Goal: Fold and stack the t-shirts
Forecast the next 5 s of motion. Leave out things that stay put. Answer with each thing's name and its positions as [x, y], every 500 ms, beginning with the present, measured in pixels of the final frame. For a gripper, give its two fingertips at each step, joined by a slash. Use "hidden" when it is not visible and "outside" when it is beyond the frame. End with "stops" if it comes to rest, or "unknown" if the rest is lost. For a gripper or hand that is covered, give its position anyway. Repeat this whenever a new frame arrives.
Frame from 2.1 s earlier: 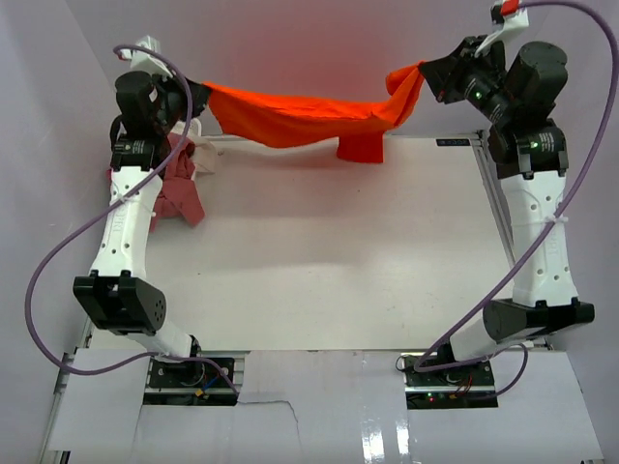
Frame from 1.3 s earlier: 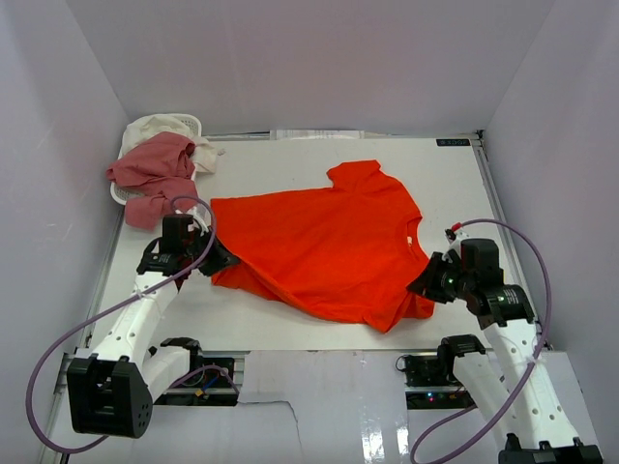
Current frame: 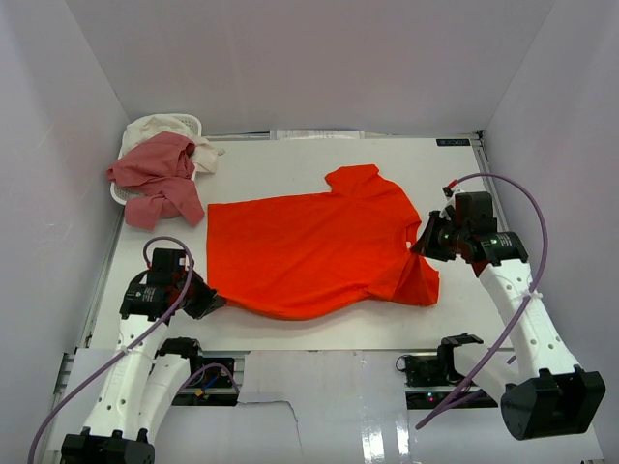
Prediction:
orange t-shirt: [324, 248] [323, 243] [322, 239] [322, 240] [321, 238] [320, 237] [319, 238] [319, 238] [321, 235] stops
robot's left gripper: [224, 302]/[224, 302] [217, 301]/[217, 301] [213, 293]/[213, 293] [211, 296]/[211, 296] [210, 293]/[210, 293] [193, 287]/[212, 262] [196, 272]/[221, 251] [222, 230]/[245, 216] [238, 209]/[262, 199] [233, 197]/[257, 187] [231, 197]/[255, 188]
robot's right gripper: [414, 249]/[414, 249] [403, 233]/[403, 233] [391, 218]/[391, 218] [382, 219]/[382, 219] [379, 208]/[379, 208] [366, 200]/[391, 201] [390, 258]/[412, 259] [395, 267]/[410, 267] [407, 266]/[409, 267] [394, 233]/[421, 235] [361, 186]/[385, 187]

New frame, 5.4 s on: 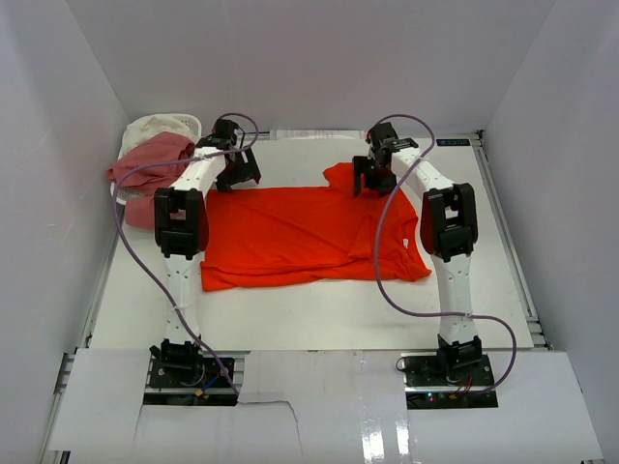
orange t-shirt: [318, 231] [320, 221] [324, 213] stops
robot's left gripper: [232, 191]/[256, 182] [236, 182]/[259, 173] [245, 167]/[267, 157] [216, 130]/[243, 119] [207, 227]/[234, 216] [201, 222]/[228, 211] [200, 228]/[227, 217] [200, 229]/[227, 218] [202, 229]/[226, 219] [209, 237]/[231, 228] [216, 245]/[227, 240]
robot's right gripper: [356, 196]/[379, 196] [369, 187]/[391, 189] [372, 170]/[393, 175] [368, 166]/[392, 166] [374, 206]/[393, 206] [373, 200]/[387, 200] [374, 198]/[384, 198] [377, 197]/[380, 197] [379, 197]/[380, 197] [380, 193]/[380, 193] [380, 191]/[380, 191]

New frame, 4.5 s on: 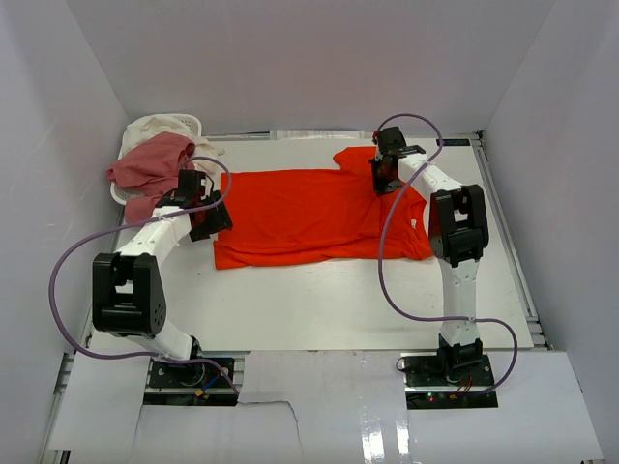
robot's left gripper: [209, 236]/[230, 227] [216, 245]/[227, 240] [212, 247]/[226, 241] [211, 250]/[220, 246] [216, 246]/[216, 246] [213, 239]/[213, 239] [213, 235]/[213, 235] [212, 226]/[212, 226] [213, 216]/[213, 216] stops
robot's right gripper: [379, 194]/[379, 194] [380, 191]/[380, 191] [380, 190]/[380, 190] [380, 189]/[380, 189] [380, 187]/[380, 187] [387, 173]/[387, 173] [401, 182]/[401, 182] [413, 178]/[413, 178] [411, 164]/[411, 164] [402, 164]/[402, 164] [399, 163]/[399, 163]

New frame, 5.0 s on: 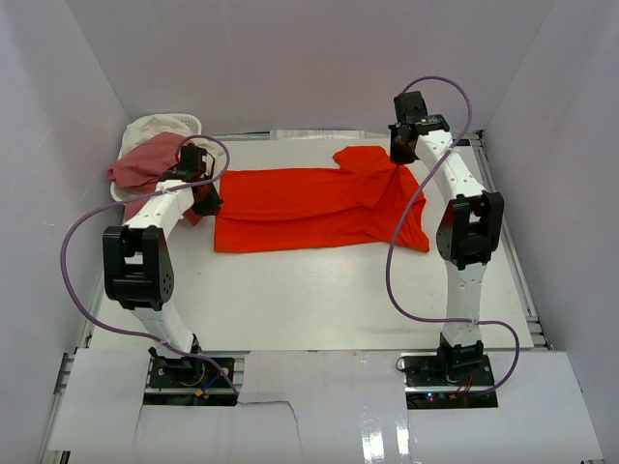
orange t-shirt: [323, 203] [323, 203] [323, 212] [324, 222] [323, 223] [322, 224] [322, 222] [322, 218] stops
robot's left gripper: [215, 212]/[215, 212] [213, 221]/[213, 221] [224, 260]/[224, 260] [211, 263]/[211, 263] [208, 267]/[208, 267] [212, 269]/[212, 269] [210, 266]/[210, 266] [206, 261]/[206, 261] [206, 261]/[206, 261] [207, 259]/[207, 259] [207, 252]/[207, 252]
robot's right gripper: [400, 163]/[400, 163] [410, 204]/[410, 204] [415, 254]/[415, 254] [425, 269]/[425, 269] [427, 269]/[427, 269] [427, 255]/[427, 255] [425, 251]/[425, 251] [423, 238]/[423, 238] [420, 229]/[420, 229] [417, 217]/[417, 217] [415, 213]/[415, 213]

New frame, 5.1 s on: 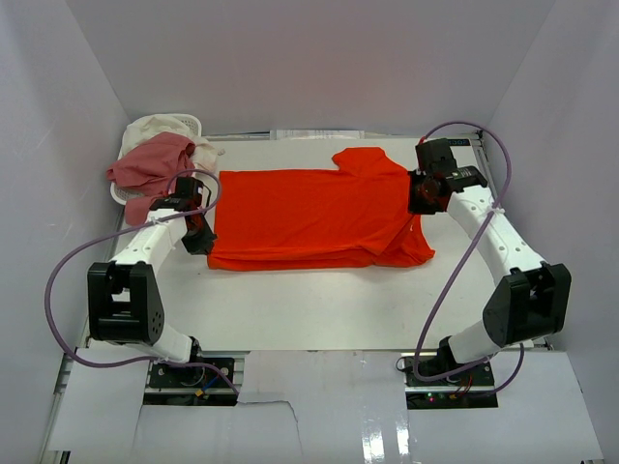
robot's left gripper: [207, 252]/[207, 252] [208, 250]/[208, 250] [206, 248]/[206, 248] [207, 247]/[207, 247] [207, 247]/[207, 247] [207, 246]/[207, 246] [207, 246]/[207, 246] [207, 246]/[207, 246] [207, 247]/[207, 247] [194, 244]/[222, 231] [196, 230]/[223, 215]
robot's right gripper: [414, 211]/[414, 211] [410, 207]/[410, 207] [406, 199]/[406, 199] [396, 191]/[396, 191] [383, 193]/[383, 193] [382, 185]/[382, 185] [381, 186]/[381, 186] [384, 185]/[384, 185] [386, 178]/[386, 178] [381, 180]/[396, 179] [311, 199]/[325, 192]

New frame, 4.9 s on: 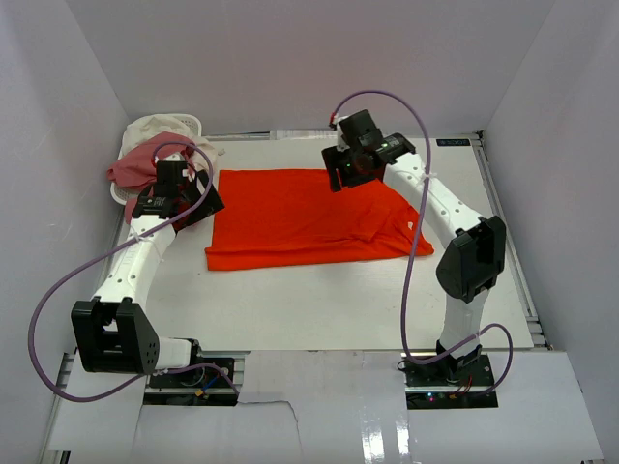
robot's left gripper: [191, 220]/[220, 206] [211, 242]/[234, 223] [229, 244]/[253, 229] [223, 239]/[249, 225] [221, 239]/[247, 224] [220, 238]/[246, 224] stops
robot's right gripper: [333, 188]/[354, 182] [313, 217]/[327, 210] [359, 241]/[375, 237] [368, 238]/[381, 236] [363, 240]/[373, 239] [365, 235]/[365, 235] [347, 199]/[347, 199] [336, 207]/[350, 202] [385, 212]/[399, 211] [410, 250]/[424, 251] [416, 252]/[417, 252]

